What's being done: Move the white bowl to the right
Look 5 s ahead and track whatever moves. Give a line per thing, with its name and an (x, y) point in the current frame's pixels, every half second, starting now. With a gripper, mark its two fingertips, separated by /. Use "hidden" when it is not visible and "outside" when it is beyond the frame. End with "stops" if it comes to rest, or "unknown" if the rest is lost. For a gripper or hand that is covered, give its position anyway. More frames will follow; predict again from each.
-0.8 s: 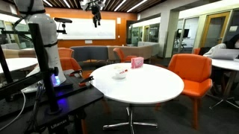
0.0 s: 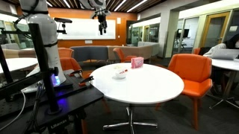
gripper: (105, 33)/(102, 35) (112, 45)/(108, 46) (116, 52)/(112, 54) (120, 61)/(116, 62) (121, 66)/(118, 67) (122, 68)/(118, 69) (121, 71)/(119, 71) (120, 70)/(120, 70) (122, 70)/(122, 70) (123, 71)/(123, 71) (124, 74)/(124, 74)

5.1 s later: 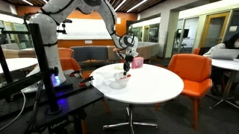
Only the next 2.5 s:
white bowl: (122, 79) (126, 81) (128, 82) (129, 84) stops
red marker: (125, 77) (128, 79) (130, 81) (132, 83) stops
gripper: (125, 75)/(125, 75) (128, 77)/(129, 77) (130, 78)/(130, 78) (131, 77)/(132, 77) (136, 66)/(137, 66) (129, 47)/(129, 47)

